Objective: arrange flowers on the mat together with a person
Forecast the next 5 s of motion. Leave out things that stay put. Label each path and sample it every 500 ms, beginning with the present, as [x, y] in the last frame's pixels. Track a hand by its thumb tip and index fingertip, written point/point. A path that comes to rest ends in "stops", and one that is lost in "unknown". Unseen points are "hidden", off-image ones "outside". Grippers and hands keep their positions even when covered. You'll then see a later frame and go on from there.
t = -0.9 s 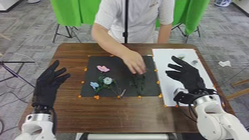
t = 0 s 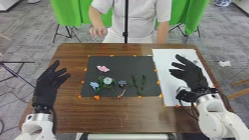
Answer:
left robot hand: [58, 61]/[65, 69] [59, 61]/[67, 70] [61, 60]/[68, 68] [61, 57]/[68, 66] [61, 55]/[68, 63] [62, 54]/[70, 62] [62, 55]/[70, 64] [61, 57]/[69, 66] [62, 56]/[69, 65] stops
right robot hand: [176, 56]/[172, 63] [195, 51]/[193, 57] [198, 47]/[195, 54] [197, 51]/[193, 59] [196, 56]/[192, 64] [196, 61]/[195, 67] [195, 60]/[193, 66] [174, 43]/[172, 47] [154, 53]/[153, 57] [138, 61]/[136, 67] [135, 67]/[134, 72]

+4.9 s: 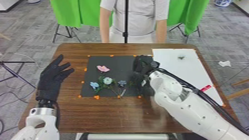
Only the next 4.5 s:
pale mint flower: [181, 57] [181, 57] [181, 57] [181, 57] [181, 57] [169, 66] [158, 75] [148, 82] stops
left robot hand: [62, 55]/[70, 64] [63, 56]/[70, 64] [63, 58]/[70, 66] [62, 59]/[70, 67] [61, 59]/[69, 67] [61, 59]/[69, 68] [61, 60]/[69, 69] stops
right robot hand: [135, 66]/[134, 72] [133, 69]/[132, 75] [134, 59]/[131, 65] [155, 52]/[152, 59] [181, 47]/[177, 54] [183, 50]/[178, 58] [184, 54]/[179, 61] [185, 57]/[180, 64] stops
human hand on the left: outside outside outside outside outside outside outside [153, 74]/[152, 80] [146, 56]/[144, 61] [141, 40]/[139, 45]

